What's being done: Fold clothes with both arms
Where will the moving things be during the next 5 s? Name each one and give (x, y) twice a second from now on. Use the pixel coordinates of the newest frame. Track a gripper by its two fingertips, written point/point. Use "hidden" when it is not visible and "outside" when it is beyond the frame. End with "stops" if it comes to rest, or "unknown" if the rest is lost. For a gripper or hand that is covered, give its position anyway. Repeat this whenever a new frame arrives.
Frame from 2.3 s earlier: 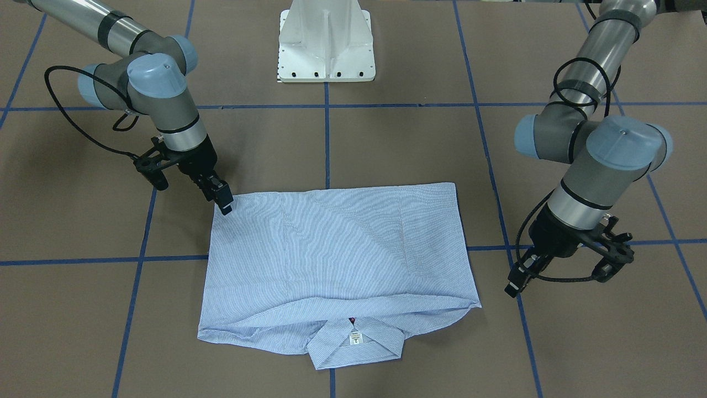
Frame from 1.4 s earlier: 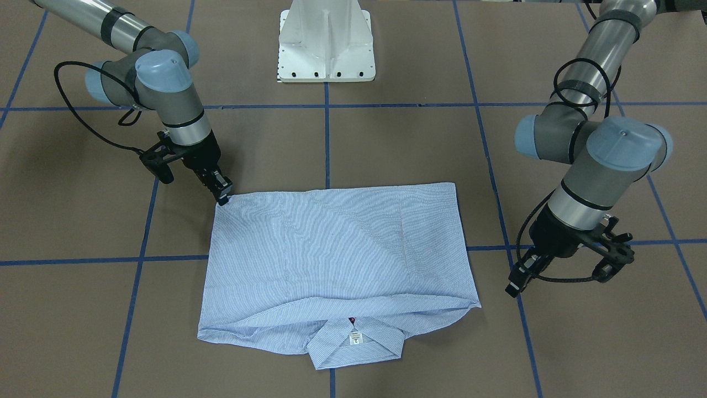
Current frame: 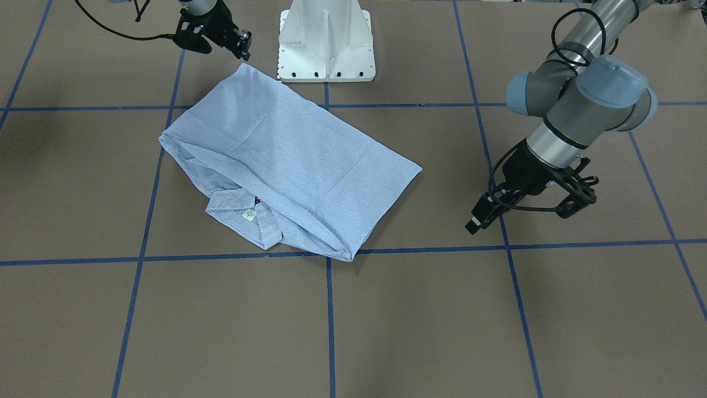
light blue striped shirt: (287, 166) (287, 166) (287, 166) (287, 166) (287, 166) (296, 178) (307, 191) (319, 209) (333, 228) stops
robot's left gripper: (481, 229)/(471, 233) (451, 194)/(438, 199) (428, 176)/(415, 182) (429, 169)/(416, 175) (417, 167)/(405, 173) (412, 172)/(409, 173) (420, 210)/(420, 210) (426, 293)/(426, 293) (413, 320)/(410, 321) (454, 295)/(435, 303) (499, 266)/(482, 272)
robot's right gripper: (246, 59)/(243, 58) (244, 69)/(220, 63) (243, 112)/(218, 102) (248, 120)/(224, 111) (248, 120)/(224, 111) (248, 120)/(224, 110) (248, 120)/(224, 111) (248, 120)/(224, 111) (256, 124)/(232, 115) (280, 122)/(252, 113) (283, 122)/(248, 119)

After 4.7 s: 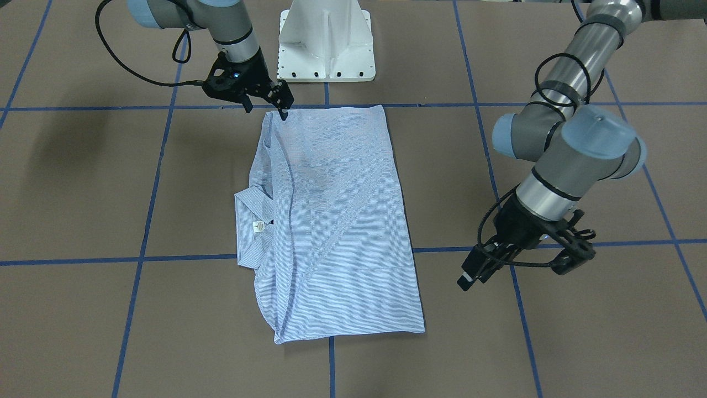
robot's left gripper: (476, 282)/(459, 289) (503, 262)/(487, 268) (505, 256)/(489, 262) (507, 255)/(491, 261) (508, 255)/(493, 262) (513, 254)/(498, 261) stops
robot's right gripper: (284, 119)/(252, 112) (285, 129)/(249, 127) (269, 145)/(232, 145) (242, 165)/(203, 165) (262, 178)/(220, 178) (286, 201)/(245, 201) (255, 218)/(214, 217) (247, 221)/(205, 220) (272, 197)/(231, 191) (289, 164)/(260, 148) (285, 141)/(268, 123)

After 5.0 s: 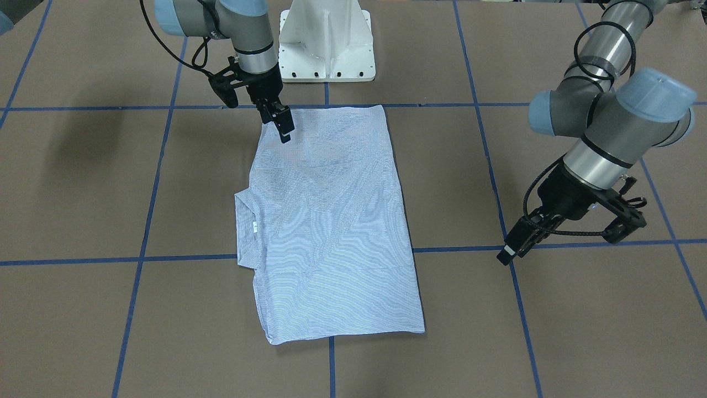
robot's left gripper: (516, 255)/(501, 262) (516, 255)/(501, 262) (516, 255)/(501, 262) (516, 255)/(501, 261) (517, 255)/(502, 261) (516, 254)/(501, 261) (489, 206)/(477, 212) (422, 139)/(413, 143) (400, 119)/(390, 123) (388, 112)/(378, 117) (383, 112)/(374, 117)
robot's right gripper: (286, 142)/(268, 124) (285, 132)/(273, 116) (287, 129)/(274, 113) (287, 128)/(275, 113) (282, 124)/(280, 121) (283, 122)/(283, 122) stops

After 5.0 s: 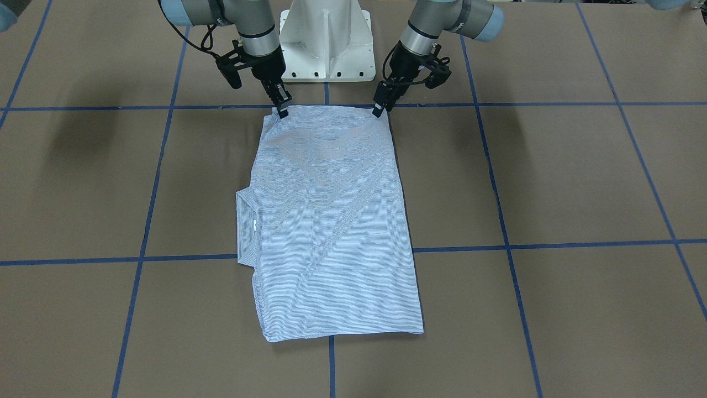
light blue striped shirt: (333, 227) (332, 223) (332, 219) (330, 203) (327, 181) (328, 185) (328, 189) (329, 204) (330, 225) (331, 240) (331, 252)
robot's left gripper: (384, 112)/(374, 117) (380, 115)/(376, 117) (374, 107)/(373, 107) (372, 86)/(371, 86) (365, 59)/(365, 59) (361, 60)/(361, 60) (361, 102)/(360, 102) (379, 148)/(379, 148) (385, 193)/(385, 194) (389, 220)/(389, 220) (385, 246)/(385, 247)
robot's right gripper: (283, 117)/(283, 116) (283, 117)/(282, 116) (285, 113)/(285, 112) (284, 95)/(284, 95) (274, 70)/(274, 70) (277, 78)/(277, 78) (279, 114)/(278, 114) (275, 151)/(274, 150) (278, 186)/(278, 185) (278, 218)/(277, 217) (275, 242)/(275, 241)

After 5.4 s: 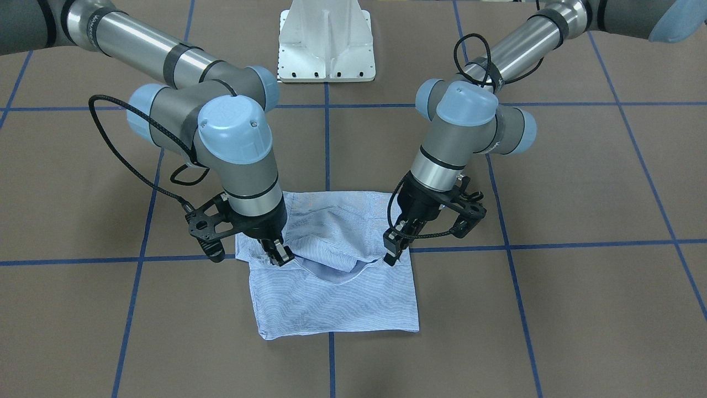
robot's left gripper: (389, 263)/(389, 264) (391, 276)/(391, 276) (396, 290)/(396, 290) (429, 306)/(419, 315) (468, 291)/(454, 298) (555, 234)/(536, 231) (665, 190)/(642, 181) outside outside outside outside
robot's right gripper: (276, 260)/(276, 259) (279, 278)/(279, 278) (278, 293)/(275, 288) (274, 325)/(248, 294) (247, 318)/(215, 290) (138, 282)/(97, 271) (21, 228)/outside outside outside outside outside

